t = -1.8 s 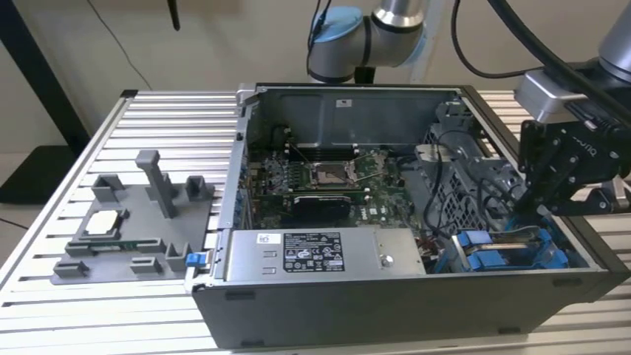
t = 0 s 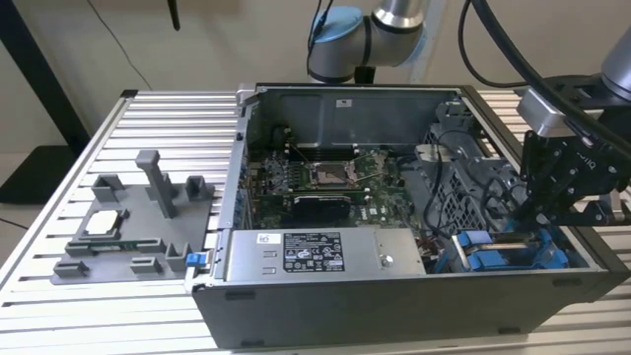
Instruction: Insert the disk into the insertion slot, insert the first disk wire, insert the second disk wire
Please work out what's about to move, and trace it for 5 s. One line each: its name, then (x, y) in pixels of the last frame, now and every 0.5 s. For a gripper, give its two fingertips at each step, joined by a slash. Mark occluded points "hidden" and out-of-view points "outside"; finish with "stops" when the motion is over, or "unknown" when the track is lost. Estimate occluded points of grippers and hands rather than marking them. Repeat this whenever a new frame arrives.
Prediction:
gripper: (526, 225)/(526, 225) (526, 227)/(526, 227) (526, 229)/(526, 229) (525, 230)/(525, 230) (524, 230)/(524, 230) (524, 229)/(524, 229) (524, 230)/(524, 230) (523, 230)/(523, 230) (523, 231)/(523, 231) (522, 233)/(522, 233) (511, 198)/(548, 259)

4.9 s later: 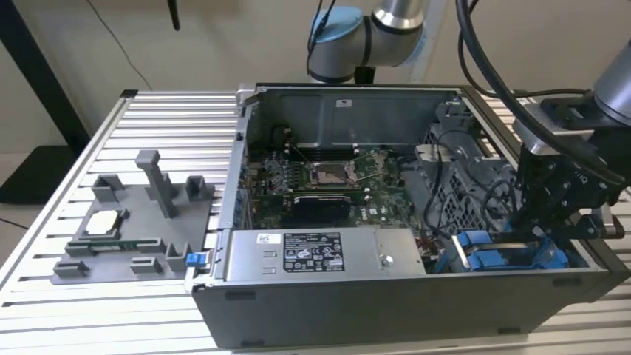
gripper: (516, 219)/(532, 245) (518, 188)/(557, 249) (526, 175)/(569, 237) (528, 171)/(572, 234) (529, 171)/(573, 233) (539, 170)/(584, 232) (538, 167)/(583, 227) (536, 161)/(580, 219) (539, 161)/(583, 218) (537, 161)/(580, 218) (535, 163)/(577, 219)

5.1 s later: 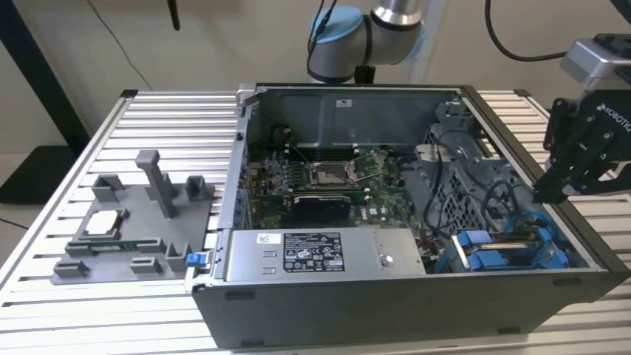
black disk power cable: (507, 199) (507, 199) (507, 199) (507, 199) (507, 199) (506, 198) (505, 195) (502, 193) (498, 191) (495, 191) (492, 194)
gripper: (534, 163)/(577, 220) (533, 165)/(575, 221) (532, 165)/(573, 222) (543, 199)/(543, 199) (543, 199)/(543, 199) (543, 196)/(543, 196) (541, 188)/(541, 188) (535, 183)/(535, 183) (526, 180)/(526, 180) (516, 183)/(516, 183) (509, 190)/(509, 190)

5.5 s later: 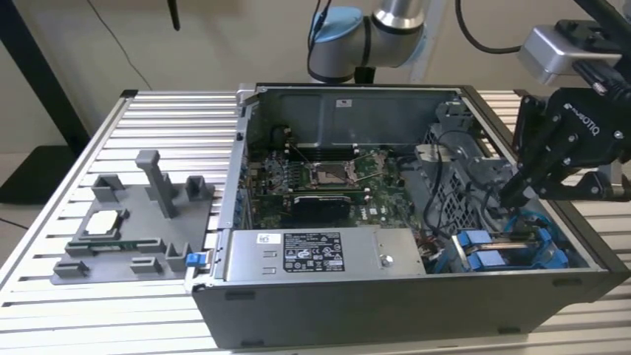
gripper: (510, 201)/(510, 201) (517, 213)/(517, 213) (522, 216)/(522, 216) (521, 219)/(521, 219) (517, 224)/(517, 224) (515, 229)/(515, 229) stops

